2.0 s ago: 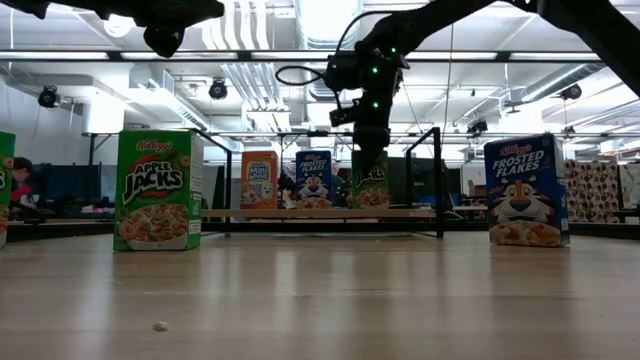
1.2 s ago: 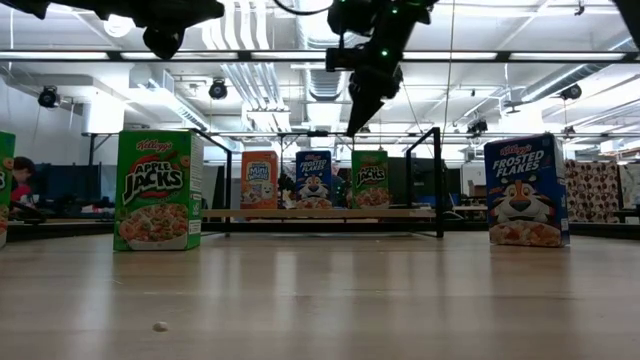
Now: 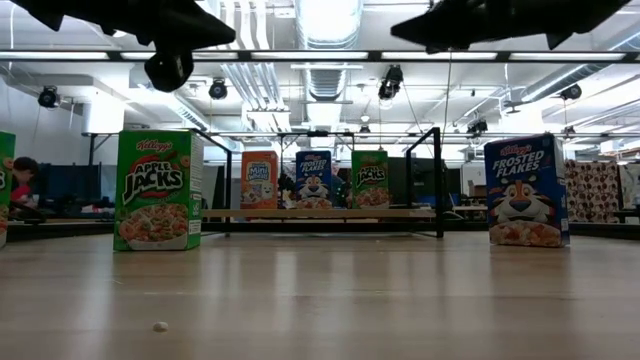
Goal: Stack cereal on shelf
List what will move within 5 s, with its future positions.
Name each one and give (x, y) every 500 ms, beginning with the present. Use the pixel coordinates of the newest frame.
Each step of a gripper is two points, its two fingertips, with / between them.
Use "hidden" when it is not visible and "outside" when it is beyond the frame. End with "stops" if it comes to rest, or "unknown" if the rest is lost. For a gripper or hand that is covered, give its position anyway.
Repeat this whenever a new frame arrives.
robot's left gripper: (230, 36)/(230, 36) (239, 24)/(239, 22) (192, 104)/(193, 96) (178, 117)/(176, 117) (172, 137)/(171, 138) (171, 145)/(170, 144) (163, 169)/(160, 168) (171, 161)/(166, 160) (170, 161)/(169, 161) (227, 94)/(226, 90) (298, 94)/(298, 95)
robot's right gripper: (390, 32)/(390, 32) (404, 14)/(404, 14) (404, 15)/(404, 15) (404, 17)/(404, 17) (404, 17)/(404, 17) (404, 19)/(404, 19) (404, 19)/(404, 19) (405, 27)/(405, 27) (406, 32)/(406, 32) (423, 40)/(423, 40) (438, 44)/(438, 44)

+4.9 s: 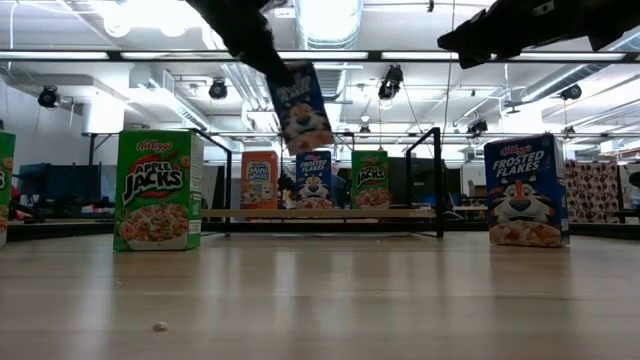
blue Frosted Flakes box: (300, 108) (301, 131) (302, 154) (303, 173) (302, 174) (302, 174) (305, 174) (310, 175) (315, 175) stops
robot's left gripper: (290, 83)/(290, 83) (309, 133)/(310, 134) (307, 140)/(308, 142) (306, 134)/(307, 136) (285, 101)/(284, 101) (270, 132)/(271, 134) (281, 156)/(281, 156) (288, 156)/(288, 156) (284, 156)/(284, 156) (307, 149)/(307, 149) (298, 151)/(298, 151)
robot's right gripper: (438, 42)/(438, 43) (438, 44)/(438, 44) (438, 42)/(437, 42) (436, 38)/(436, 38) (429, 26)/(429, 26) (425, 34)/(425, 34) stops

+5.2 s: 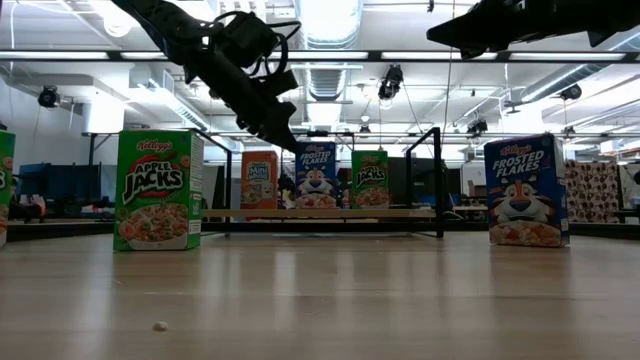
blue Frosted Flakes box: (527, 190) (527, 190) (527, 190) (527, 190) (527, 190) (527, 190) (527, 190) (527, 190) (527, 190) (526, 190) (481, 166)
robot's left gripper: (298, 151)/(298, 151) (292, 118)/(292, 118) (254, 41)/(254, 41) (199, 92)/(199, 92) (198, 100)/(198, 100) (211, 90)/(211, 90) (216, 86)/(216, 86) (217, 85)/(217, 85) (218, 84)/(218, 84) (218, 85)/(218, 85) (224, 79)/(224, 79)
robot's right gripper: (425, 36)/(425, 36) (426, 36)/(426, 36) (425, 34)/(425, 34) (418, 51)/(418, 52) (412, 63)/(412, 63) (459, 103)/(459, 103) (499, 109)/(504, 116) (516, 120)/(527, 129) (516, 147)/(523, 149) (511, 155)/(518, 157) (503, 144)/(508, 147)

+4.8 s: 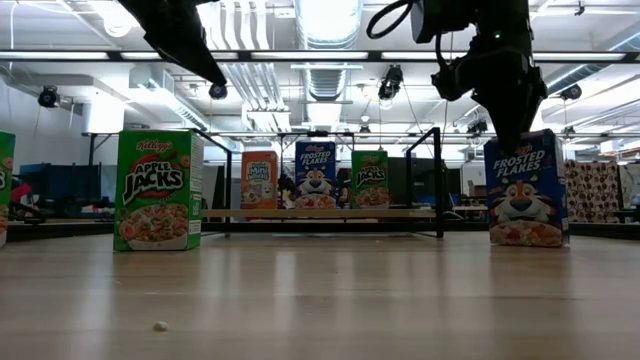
blue Frosted Flakes box: (527, 189) (411, 131) (350, 114) (339, 145) (334, 161) (336, 166) (340, 170) (342, 171) (335, 171) (323, 172) (314, 172)
robot's left gripper: (220, 83)/(220, 83) (234, 70)/(234, 70) (247, 57)/(247, 57) (261, 68)/(261, 68) (261, 68)/(261, 68) (262, 68)/(262, 68) (266, 62)/(266, 62) (271, 61)/(271, 61) (271, 68)/(271, 68) (266, 99)/(266, 99) (262, 118)/(262, 118)
robot's right gripper: (513, 155)/(517, 156) (429, 101)/(433, 109) (354, 79)/(354, 83) (346, 115)/(345, 115) (338, 130)/(336, 129) (338, 138)/(336, 137) (338, 111)/(336, 111) (377, 120)/(376, 120) (363, 156)/(363, 156) (343, 157)/(343, 157) (337, 152)/(337, 152)

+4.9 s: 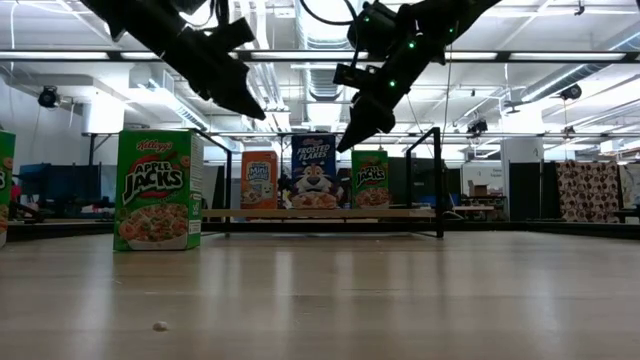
robot's left gripper: (262, 117)/(262, 117) (264, 117)/(264, 117) (264, 120)/(264, 120) (260, 88)/(260, 88) (236, 76)/(236, 76) (228, 86)/(228, 80) (189, 120)/(184, 101) (162, 134)/(149, 118) (169, 117)/(154, 101) (159, 142)/(144, 132) (156, 150)/(146, 144)
robot's right gripper: (337, 152)/(337, 152) (348, 145)/(348, 145) (364, 126)/(364, 126) (380, 100)/(380, 100) (398, 68)/(398, 69) (421, 38)/(421, 39) (430, 32)/(430, 32) stops

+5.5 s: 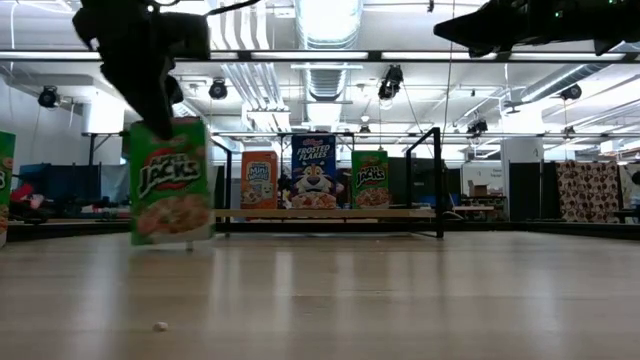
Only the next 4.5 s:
green Apple Jacks box: (171, 181) (291, 63) (344, 42) (361, 78) (368, 99) (376, 131) (366, 164) (353, 204) (350, 213) (350, 213)
robot's left gripper: (168, 143)/(163, 137) (265, 38)/(262, 28) (315, 22)/(319, 17) (339, 55)/(345, 54) (349, 73)/(356, 72) (360, 108)/(367, 108) (363, 116)/(373, 116) (363, 114)/(374, 115) (349, 93)/(355, 90) (311, 42)/(317, 37)
robot's right gripper: (432, 31)/(432, 31) (441, 23)/(441, 23) (445, 11)/(445, 11) (449, 4)/(449, 4) (451, 6)/(451, 6) (451, 6)/(451, 6) (451, 7)/(451, 7) (451, 7)/(451, 8) (437, 17)/(436, 17) (397, 63)/(397, 64)

